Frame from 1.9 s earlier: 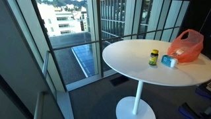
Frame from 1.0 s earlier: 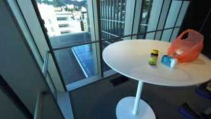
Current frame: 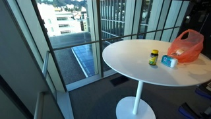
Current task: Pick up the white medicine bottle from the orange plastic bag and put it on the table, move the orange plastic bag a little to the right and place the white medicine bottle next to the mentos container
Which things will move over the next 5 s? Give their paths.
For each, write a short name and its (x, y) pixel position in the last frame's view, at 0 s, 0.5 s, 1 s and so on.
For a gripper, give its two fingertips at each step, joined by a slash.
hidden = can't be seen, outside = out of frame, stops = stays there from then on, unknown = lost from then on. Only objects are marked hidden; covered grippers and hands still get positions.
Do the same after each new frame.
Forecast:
orange plastic bag: (186, 47) (186, 47) (186, 47) (186, 48) (186, 48) (186, 49) (186, 49) (187, 50) stops
gripper: (201, 22)/(189, 23) (198, 29)/(187, 31) (195, 32)/(184, 33) (188, 40)/(178, 42) (187, 45)/(178, 47) (188, 49)/(178, 50) (192, 50)/(182, 51) (197, 52)/(186, 53) (198, 55)/(187, 56) (194, 52)/(183, 53) (192, 51)/(181, 52)

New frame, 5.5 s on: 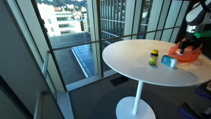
white medicine bottle: (182, 52) (182, 52) (182, 52) (180, 48) (178, 46) (178, 48) (180, 50) (185, 52) (188, 55) (188, 57) (189, 60)
orange plastic bag: (186, 52) (186, 52) (185, 51) (183, 50) (181, 48) (181, 49) (182, 50) stops
gripper: (193, 53)/(182, 54) (193, 54)/(182, 55) (190, 54)/(183, 55) (186, 50)/(179, 50) (183, 46)/(176, 46) (182, 49)/(176, 49) (186, 50)/(180, 51) (194, 53)/(187, 54) (196, 55)/(189, 56) (196, 58)/(189, 59) (197, 61)/(190, 62)

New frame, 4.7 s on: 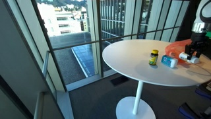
white medicine bottle: (189, 58) (190, 61) stops
orange plastic bag: (182, 51) (182, 51) (183, 52) (183, 51) (183, 51) (183, 51) (184, 51) (184, 51) (184, 51) (185, 50) (188, 50)
gripper: (196, 59)/(189, 60) (197, 62)/(190, 63) (198, 63)/(190, 64) (199, 60)/(187, 62) (200, 50)/(187, 52) (203, 43)/(189, 45) (209, 41)/(194, 43) (205, 42)/(192, 43) (201, 45)/(195, 45) (201, 43)/(201, 43) (207, 40)/(207, 40)

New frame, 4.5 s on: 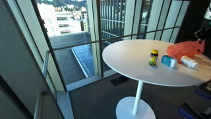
orange plastic bag: (185, 50) (187, 50) (190, 50) stops
gripper: (201, 44)/(200, 44) (207, 40)/(206, 40) (210, 38)/(209, 38) outside/(205, 37) (210, 37)/(195, 38) (210, 41)/(195, 43) (208, 46)/(192, 46) (208, 48)/(192, 49) (203, 53)/(187, 52) (201, 59)/(185, 57) (198, 61)/(184, 59)

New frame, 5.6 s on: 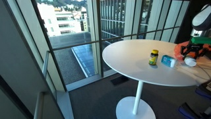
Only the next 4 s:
white medicine bottle: (190, 60) (188, 57) (187, 57) (182, 55) (178, 55) (175, 58) (172, 58) (170, 58) (169, 58)
gripper: (193, 61)/(183, 60) (190, 57)/(181, 57) (188, 56)/(180, 57) (182, 54)/(175, 55) (178, 54)/(172, 56) (178, 56)/(171, 57) (181, 50)/(171, 52) (190, 40)/(178, 41) (205, 29)/(192, 30)

